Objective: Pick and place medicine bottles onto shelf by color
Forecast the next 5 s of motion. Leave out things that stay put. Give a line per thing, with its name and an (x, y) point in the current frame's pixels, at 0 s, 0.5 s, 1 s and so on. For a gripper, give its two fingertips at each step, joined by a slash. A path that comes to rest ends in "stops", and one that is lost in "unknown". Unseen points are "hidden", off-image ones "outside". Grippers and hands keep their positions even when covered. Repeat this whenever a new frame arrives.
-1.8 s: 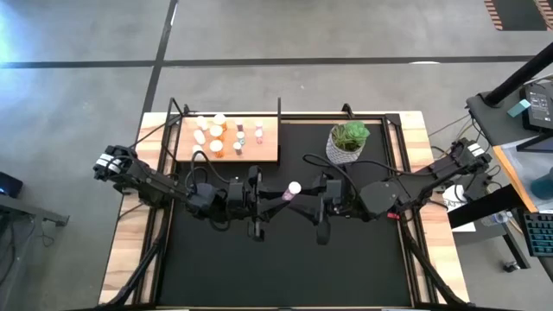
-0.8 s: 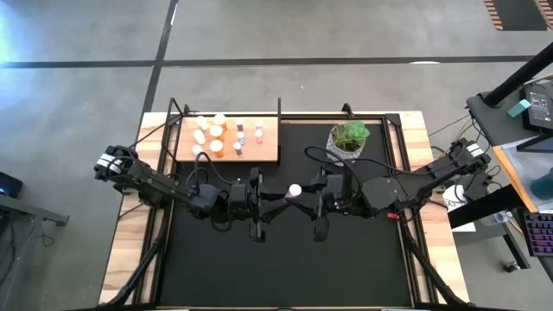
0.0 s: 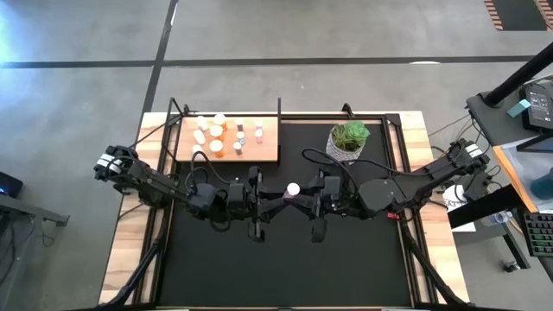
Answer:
pink bottle with white cap: (291, 192) (292, 193) (302, 195) (306, 210) (298, 225) (289, 225) (286, 224) (286, 223) (287, 223) (284, 211) (278, 182)
left gripper: (290, 202)/(289, 194) (292, 203)/(290, 194) (292, 214)/(289, 202) (291, 219)/(288, 205) (289, 223)/(287, 207) (288, 227)/(287, 211) (288, 228)/(288, 213) (288, 227)/(287, 214) (288, 227)/(287, 216) (285, 215)/(285, 206) (277, 187)/(279, 179)
right gripper: (284, 200)/(288, 194) (284, 200)/(289, 194) (296, 202)/(301, 194) (302, 216)/(306, 208) (294, 231)/(298, 222) (287, 232)/(290, 223) (284, 230)/(288, 220) (288, 229)/(292, 217) (292, 229)/(296, 214) (303, 224)/(305, 206) (326, 211)/(323, 194)

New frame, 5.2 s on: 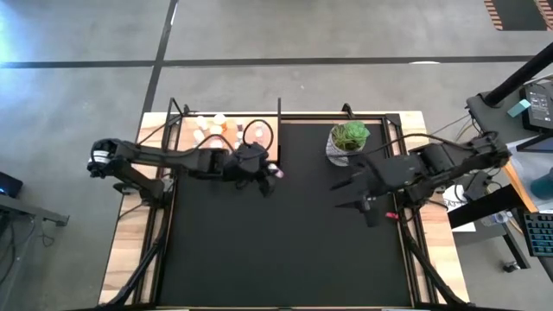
pink bottle with white cap: (276, 170) (263, 161) hidden hidden hidden hidden hidden hidden hidden hidden hidden
left gripper: (274, 175)/(277, 168) (262, 165)/(266, 159) (255, 159)/(259, 153) (254, 158)/(257, 151) (254, 158)/(257, 151) (252, 155)/(256, 149) (253, 156)/(256, 149) (254, 156)/(257, 149) (256, 154)/(259, 148) stops
right gripper: (334, 206)/(330, 188) (341, 197)/(338, 180) (344, 191)/(343, 176) (344, 185)/(345, 172) (343, 177)/(346, 168) stops

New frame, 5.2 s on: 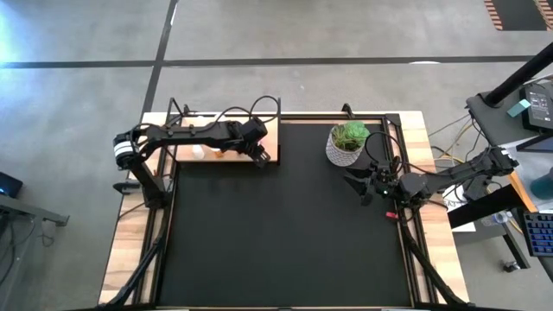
left gripper: (256, 155)/(261, 144) (254, 155)/(261, 139) (232, 145)/(236, 126) (210, 126)/(202, 115) (222, 137)/(216, 126) (217, 145)/(212, 134) (209, 145)/(204, 134) (211, 147)/(206, 135) stops

